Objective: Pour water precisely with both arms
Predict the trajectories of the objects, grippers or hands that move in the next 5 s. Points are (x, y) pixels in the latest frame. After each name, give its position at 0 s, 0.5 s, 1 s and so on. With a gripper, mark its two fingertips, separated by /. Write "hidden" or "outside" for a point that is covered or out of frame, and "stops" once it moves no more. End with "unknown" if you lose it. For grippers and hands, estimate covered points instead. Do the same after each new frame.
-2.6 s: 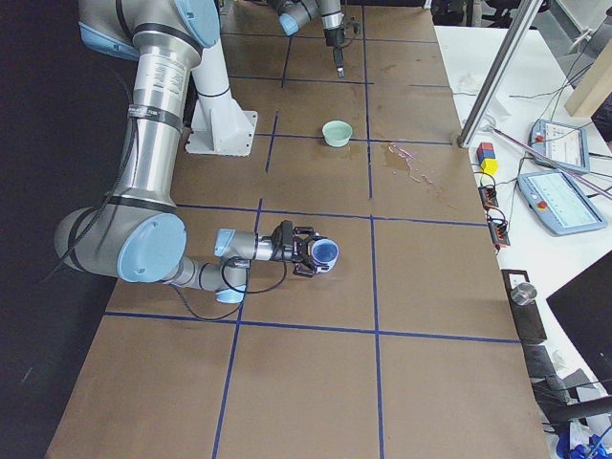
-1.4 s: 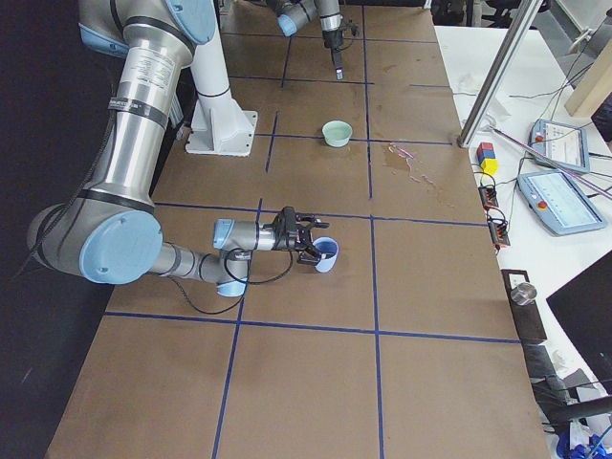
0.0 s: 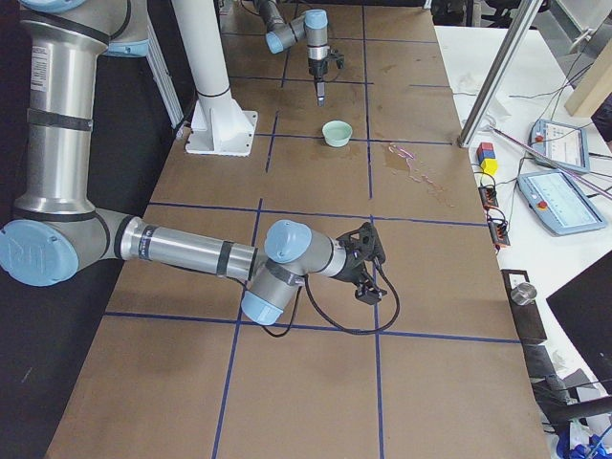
pale green bowl: (337, 134) (337, 134) (337, 134) (337, 134) (337, 134) (338, 129) (340, 124) (341, 119) (343, 105) (344, 88) (345, 73)
robot's left gripper: (323, 100)/(325, 108) (326, 109)/(328, 119) (331, 112)/(334, 123) (334, 117)/(338, 128) (335, 122)/(338, 129) (335, 126)/(336, 128) (338, 126)/(338, 126) (342, 116)/(342, 116) (345, 101)/(345, 101) (348, 84)/(349, 84) (348, 68)/(348, 68)
robot's right gripper: (374, 262)/(385, 295) (360, 285)/(370, 320) (347, 294)/(357, 329) (341, 274)/(350, 308) (333, 266)/(344, 299) stops

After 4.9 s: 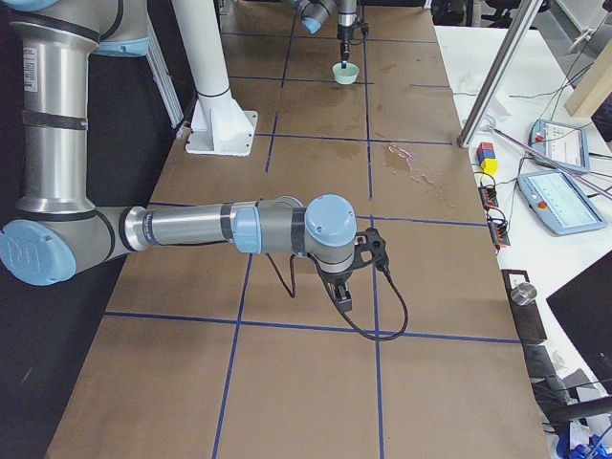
pale green bowl: (345, 74) (342, 66) (339, 59) (336, 54) stops
robot's left gripper: (348, 70)/(348, 70) (346, 56)/(346, 57) (344, 52)/(344, 52) (341, 50)/(341, 50) (341, 49)/(340, 51) (348, 34)/(348, 40) (355, 10)/(353, 16) outside outside outside outside
robot's right gripper: (332, 270)/(342, 304) (327, 270)/(337, 304) (326, 270)/(336, 304) (326, 270)/(336, 304) (326, 270)/(336, 304) (326, 270)/(336, 304) (327, 273)/(337, 307) (326, 276)/(335, 310) (320, 275)/(329, 308) (309, 277)/(316, 311) (303, 281)/(309, 315)

